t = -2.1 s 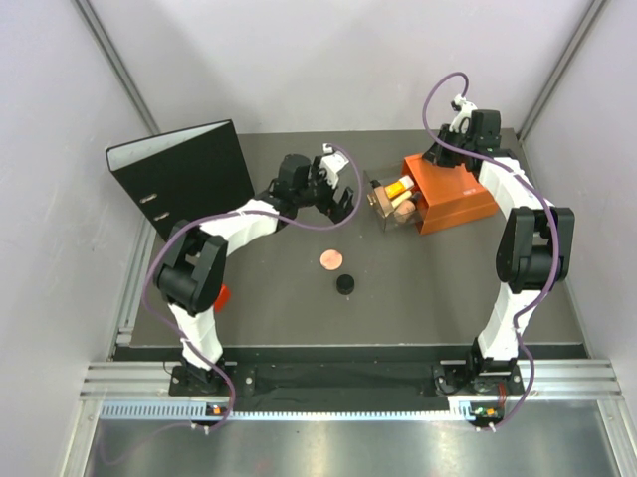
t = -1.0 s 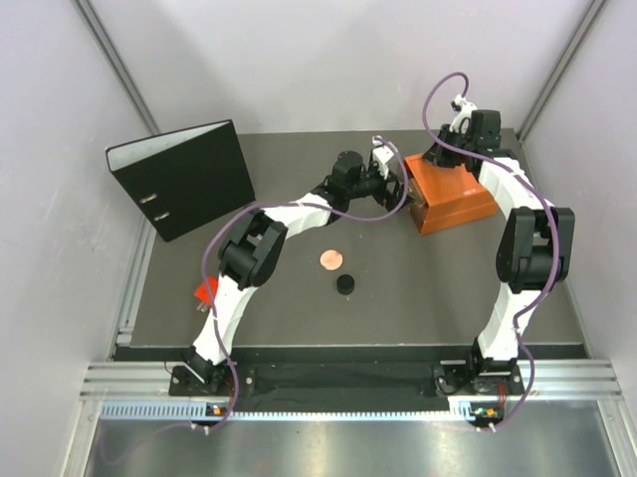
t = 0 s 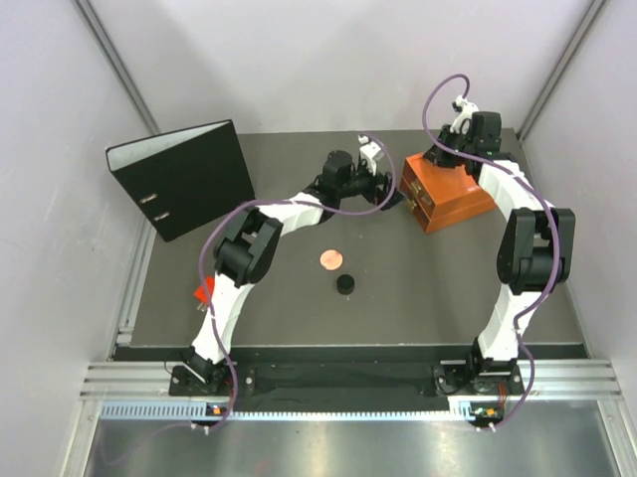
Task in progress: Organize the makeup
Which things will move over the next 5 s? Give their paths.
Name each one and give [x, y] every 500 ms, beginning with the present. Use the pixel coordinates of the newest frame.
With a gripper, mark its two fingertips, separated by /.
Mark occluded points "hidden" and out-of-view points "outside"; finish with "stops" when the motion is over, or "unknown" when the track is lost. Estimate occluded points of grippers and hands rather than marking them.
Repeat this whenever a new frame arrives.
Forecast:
lower clear drawer: [442, 202] [442, 202] [442, 202] [442, 202] [441, 202] [435, 203] [413, 207] [399, 210] [392, 211] stops
robot's left gripper: [389, 181]/[407, 197] [400, 184]/[415, 205] [405, 191]/[420, 210] [408, 201]/[417, 212] [409, 204]/[416, 213] [403, 205]/[409, 214] [381, 212]/[389, 221] [365, 215]/[373, 224] [350, 203]/[368, 220] [337, 210]/[353, 228] [328, 246]/[342, 261]

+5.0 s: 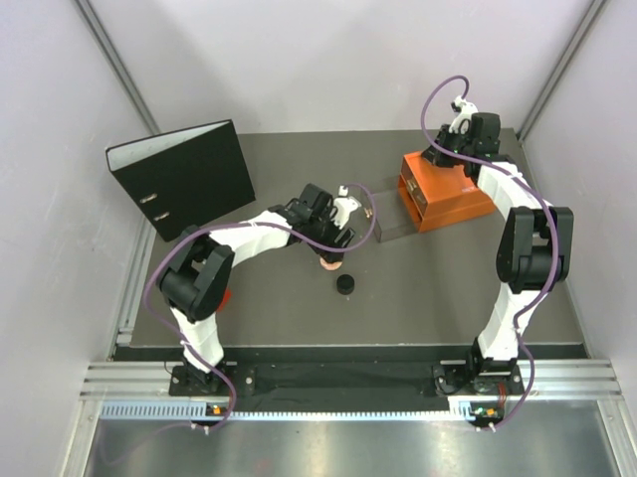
round peach makeup compact: [331, 259] [331, 258] [348, 225] [376, 198] [389, 220] [387, 212] stops
small round black jar: [345, 284] [345, 284] [345, 284] [345, 284] [345, 284] [345, 284] [345, 284] [345, 284] [345, 282] [347, 268] [353, 243]
robot's left gripper: [327, 245]/[342, 260] [334, 259]/[335, 259] [351, 224]/[351, 224] [380, 195]/[380, 195] [377, 190]/[395, 209] [349, 216]/[365, 239] [337, 252]/[352, 272] [340, 267]/[354, 289] [338, 280]/[343, 290] [341, 270]/[348, 282] [353, 235]/[360, 248]

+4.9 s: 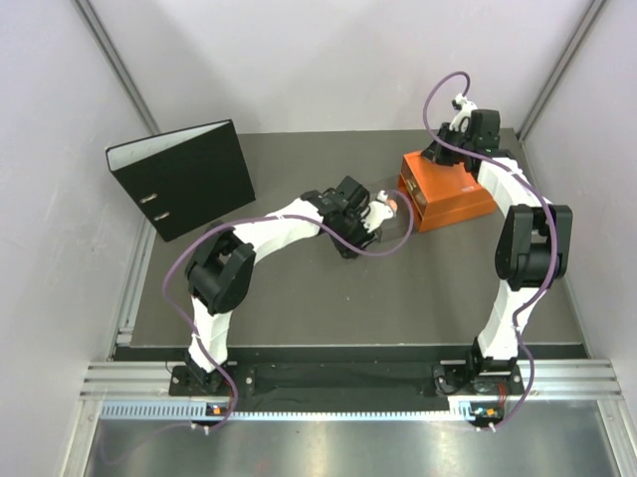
lower clear drawer: [391, 211] [391, 211] [391, 211] [391, 211] [391, 211] [391, 211] [394, 210] [415, 205] [435, 201] stops
small round black jar: [349, 249] [368, 220] [384, 214] [395, 212] [402, 213] [407, 215] [409, 216] hidden hidden hidden hidden
robot's left gripper: [349, 244]/[356, 257] [376, 202]/[384, 215] [386, 203]/[394, 214] [387, 196]/[404, 216] [374, 176]/[395, 201] [335, 192]/[356, 213] [350, 207]/[368, 226] [381, 190]/[399, 209] [399, 187]/[416, 206] [400, 187]/[417, 207] [383, 176]/[402, 197]

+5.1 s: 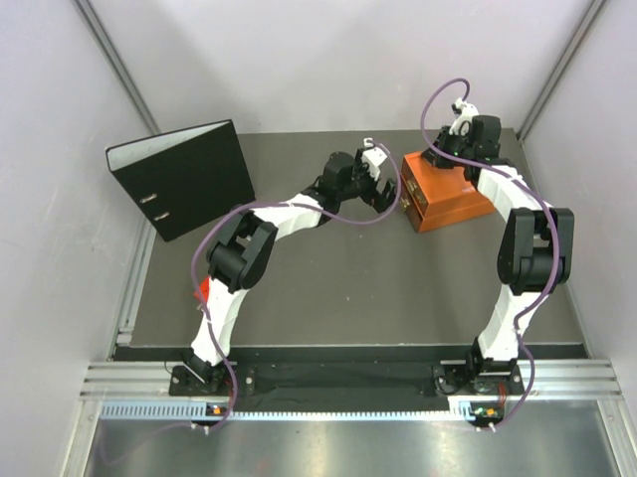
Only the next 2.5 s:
robot's left gripper: [381, 176]/[400, 197] [382, 188]/[401, 206] [394, 189]/[412, 206] [341, 171]/[364, 186] [328, 187]/[352, 200] [322, 198]/[347, 208]
robot's right gripper: [421, 158]/[421, 158] [421, 158]/[421, 158] [423, 157]/[423, 157] [424, 156]/[424, 156] [413, 161]/[425, 162] [382, 179]/[407, 176]

